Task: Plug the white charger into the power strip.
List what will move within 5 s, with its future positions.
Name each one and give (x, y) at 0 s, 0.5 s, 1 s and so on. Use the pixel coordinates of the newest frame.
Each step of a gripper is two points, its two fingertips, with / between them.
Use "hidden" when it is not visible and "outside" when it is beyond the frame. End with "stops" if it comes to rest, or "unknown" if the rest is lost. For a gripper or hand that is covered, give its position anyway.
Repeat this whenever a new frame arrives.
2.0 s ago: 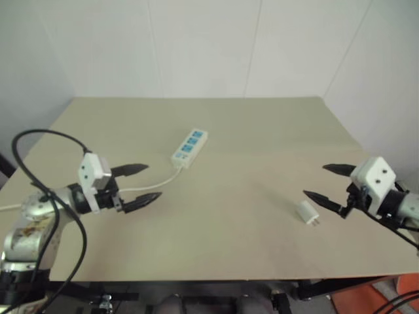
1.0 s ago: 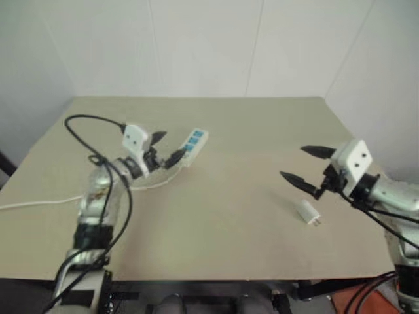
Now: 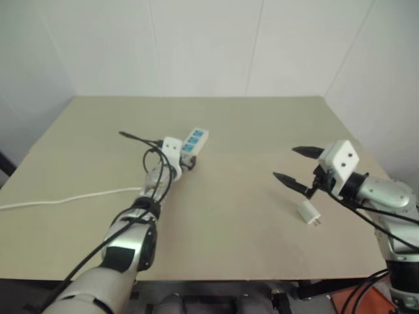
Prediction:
white power strip with blue sockets: (191, 148) (191, 148) (193, 148) (208, 161) (213, 178) (214, 182) stops
left gripper: (174, 152)/(195, 157) (174, 156)/(195, 162) (179, 158)/(196, 163) (189, 169)/(204, 178) (190, 184)/(207, 198) (186, 179)/(202, 195) (196, 176)/(211, 192) (201, 175)/(216, 192) (202, 177)/(217, 194) stops
right gripper: (291, 149)/(272, 173) (289, 149)/(270, 173) (289, 153)/(270, 178) (292, 155)/(273, 180) (292, 156)/(272, 180) (290, 158)/(272, 183) (290, 159)/(271, 183) (289, 159)/(270, 183) (289, 158)/(270, 183) (289, 158)/(270, 183) (285, 159)/(267, 184)

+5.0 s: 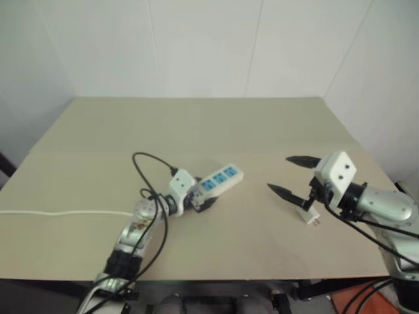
white power strip with blue sockets: (216, 184) (217, 184) (218, 184) (221, 194) (227, 217) stops
white charger: (308, 213) (308, 213) (308, 213) (308, 213) (308, 213) (308, 213) (308, 213) (308, 213) (308, 213) (308, 213) (279, 186)
left gripper: (204, 179)/(219, 196) (203, 180)/(217, 196) (202, 183)/(216, 197) (204, 189)/(215, 207) (208, 203)/(214, 229) (210, 206)/(215, 232) stops
right gripper: (285, 159)/(267, 184) (285, 159)/(266, 184) (285, 159)/(266, 184) (288, 160)/(270, 184) (297, 161)/(278, 186) (302, 177)/(290, 194) (303, 193)/(298, 200) (303, 201)/(298, 207) (302, 204)/(295, 210) (301, 206)/(293, 213) (272, 177)/(265, 183)

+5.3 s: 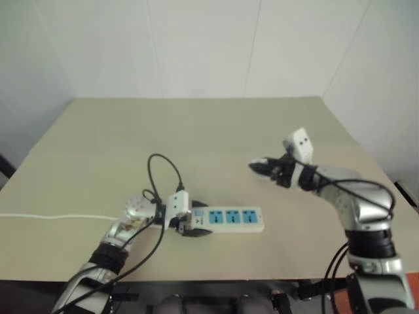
white charger: (261, 169) (236, 187) (213, 203) (210, 201) (208, 197) (206, 201) (205, 204) (205, 205) (206, 206) (211, 207) (211, 207)
right gripper: (254, 160)/(248, 166) (230, 178)/(224, 186) (209, 194)/(204, 205) (206, 191)/(201, 202) (202, 187)/(198, 198) (201, 192)/(196, 203) (200, 195)/(195, 206) (200, 196)/(195, 207) (201, 197)/(197, 209) (206, 197)/(202, 209) (206, 198)/(202, 210)

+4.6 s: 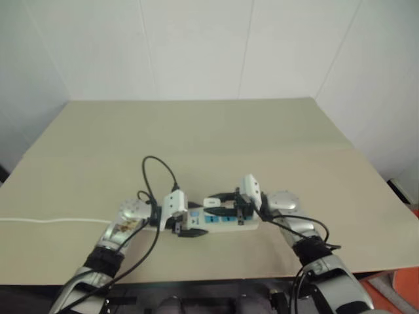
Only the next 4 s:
left gripper: (204, 206)/(209, 232) (202, 206)/(208, 232) (202, 206)/(207, 232) (202, 207)/(207, 232) (202, 207)/(207, 232) (199, 205)/(203, 235) (183, 201)/(187, 230) (167, 197)/(171, 226) (158, 196)/(162, 224)
right gripper: (208, 198)/(203, 209) (205, 198)/(201, 210) (204, 198)/(200, 210) (206, 199)/(201, 211) (212, 195)/(208, 214) (227, 193)/(223, 216) (255, 193)/(249, 216) (283, 193)/(275, 216) (299, 194)/(290, 217)

